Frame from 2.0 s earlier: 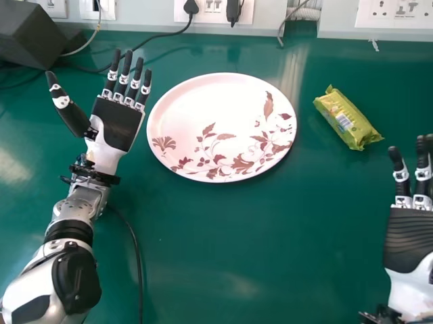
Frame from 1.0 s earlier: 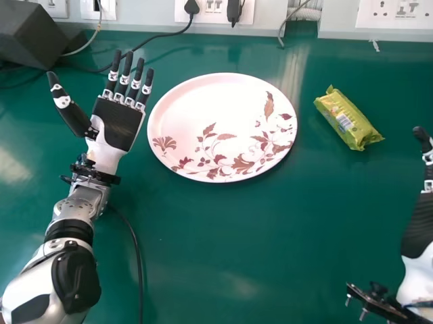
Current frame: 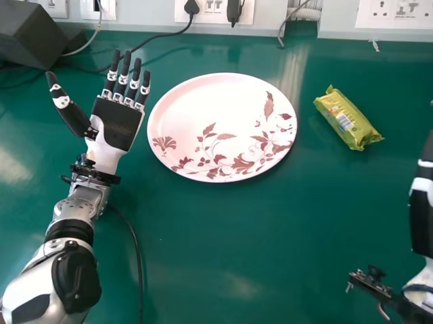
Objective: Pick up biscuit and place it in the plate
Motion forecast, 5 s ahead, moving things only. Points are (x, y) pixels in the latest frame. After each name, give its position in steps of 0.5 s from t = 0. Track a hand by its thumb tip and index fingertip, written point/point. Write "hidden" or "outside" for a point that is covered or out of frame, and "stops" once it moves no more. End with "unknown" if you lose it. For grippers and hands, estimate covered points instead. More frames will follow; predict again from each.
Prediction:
right robot hand: (432, 132)/(432, 98) (406, 130)/(429, 107) (387, 130)/(431, 105) (375, 119)/(426, 88) (369, 101)/(422, 67) (360, 91)/(417, 58) (337, 99)/(401, 64) (324, 102)/(391, 65) (322, 103)/(385, 68) (321, 106)/(376, 77) (321, 108)/(373, 83)

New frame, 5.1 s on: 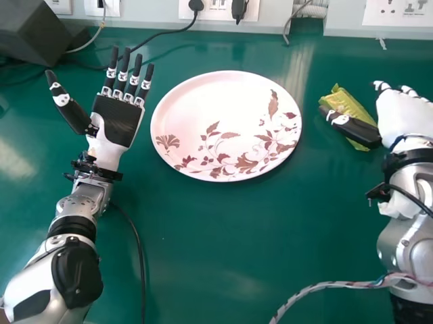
yellow-green biscuit packet: (350, 118) (350, 118) (350, 118) (350, 118) (349, 118) (348, 117) (348, 117) (350, 117) (352, 115) (353, 111) (355, 108)
left robot hand: (49, 72)/(115, 48) (48, 72)/(114, 47) (47, 72)/(113, 47) (47, 72)/(113, 47) (45, 73)/(111, 47) (42, 73)/(108, 46) (38, 74)/(105, 45) (34, 76)/(100, 44) (36, 81)/(99, 47) (47, 87)/(104, 55) (52, 91)/(108, 59)
right robot hand: (321, 108)/(373, 84) (322, 109)/(371, 84) (323, 109)/(372, 86) (318, 119)/(362, 97) (318, 125)/(361, 102) (321, 130)/(362, 106) (327, 135)/(368, 110) (338, 139)/(379, 112) (345, 135)/(381, 111) (347, 128)/(378, 109) (350, 122)/(380, 106)

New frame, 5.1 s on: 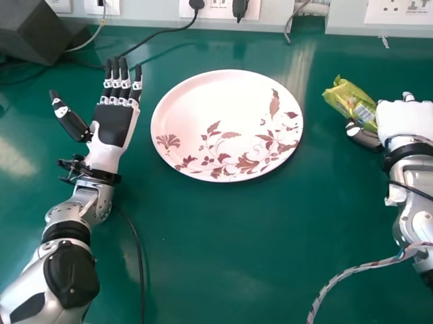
yellow-green biscuit packet: (355, 107) (358, 106) (361, 102) (365, 98) (370, 96) (369, 91) (366, 84) (364, 75) (358, 63) (349, 49) (342, 43)
left robot hand: (53, 91)/(109, 60) (55, 93)/(110, 63) (57, 93)/(112, 65) (58, 92)/(113, 64) (60, 90)/(116, 64) stops
right robot hand: (350, 122)/(380, 105) (350, 118)/(382, 103) (352, 112)/(386, 98) (356, 109)/(391, 95) (362, 107)/(398, 93) (360, 103)/(398, 89) (357, 96)/(396, 82) (355, 87)/(395, 72) (350, 76)/(391, 58) (340, 64)/(384, 42) (332, 59)/(375, 37)

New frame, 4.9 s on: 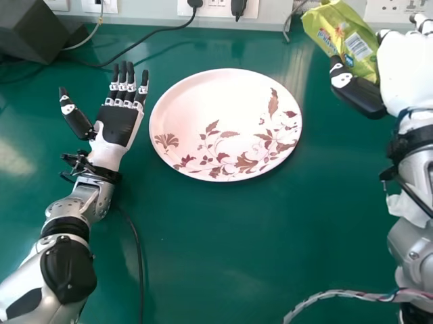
yellow-green biscuit packet: (344, 43) (329, 40) (313, 38) (293, 40) (272, 45) (254, 51) (246, 62) (239, 73) (231, 81) (227, 88) (227, 101)
left robot hand: (62, 88)/(116, 65) (61, 88)/(115, 65) (60, 88)/(115, 64) (59, 88)/(115, 63) (58, 87)/(115, 61) (57, 86)/(114, 59) (55, 86)/(113, 59) (54, 86)/(112, 59) (51, 87)/(111, 59) (48, 88)/(107, 60) (44, 89)/(104, 61)
right robot hand: (335, 58)/(378, 36) (320, 56)/(363, 33) (304, 54)/(345, 30) (286, 57)/(324, 32) (267, 62)/(301, 35) (250, 68)/(281, 40) (243, 79)/(273, 53) (235, 90)/(265, 65) (228, 97)/(257, 73) (224, 104)/(252, 81) (225, 116)/(252, 95)

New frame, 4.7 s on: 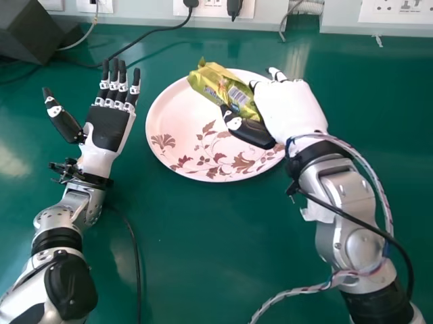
yellow-green biscuit packet: (227, 92) (228, 108) (229, 123) (231, 134) (235, 131) (238, 116) (239, 112) (240, 115) (242, 119) (244, 119) (245, 120)
pink floral plate: (224, 126) (224, 126) (224, 126) (224, 126) (220, 121) (215, 112) (213, 110) (213, 109) stops
left robot hand: (46, 89)/(106, 61) (43, 89)/(103, 61) (41, 90)/(102, 62) (42, 90)/(105, 62) (50, 90)/(112, 64) (61, 85)/(122, 63) (59, 80)/(123, 57) (55, 77)/(121, 54) (51, 75)/(118, 51) (53, 74)/(120, 50) (57, 75)/(122, 51)
right robot hand: (224, 107)/(252, 85) (225, 122)/(252, 101) (227, 136)/(253, 117) (229, 148)/(255, 130) (233, 144)/(259, 126) (235, 129)/(261, 112) (235, 124)/(261, 108) (237, 126)/(260, 104) (239, 128)/(260, 99) (239, 124)/(261, 93) (242, 113)/(269, 77)

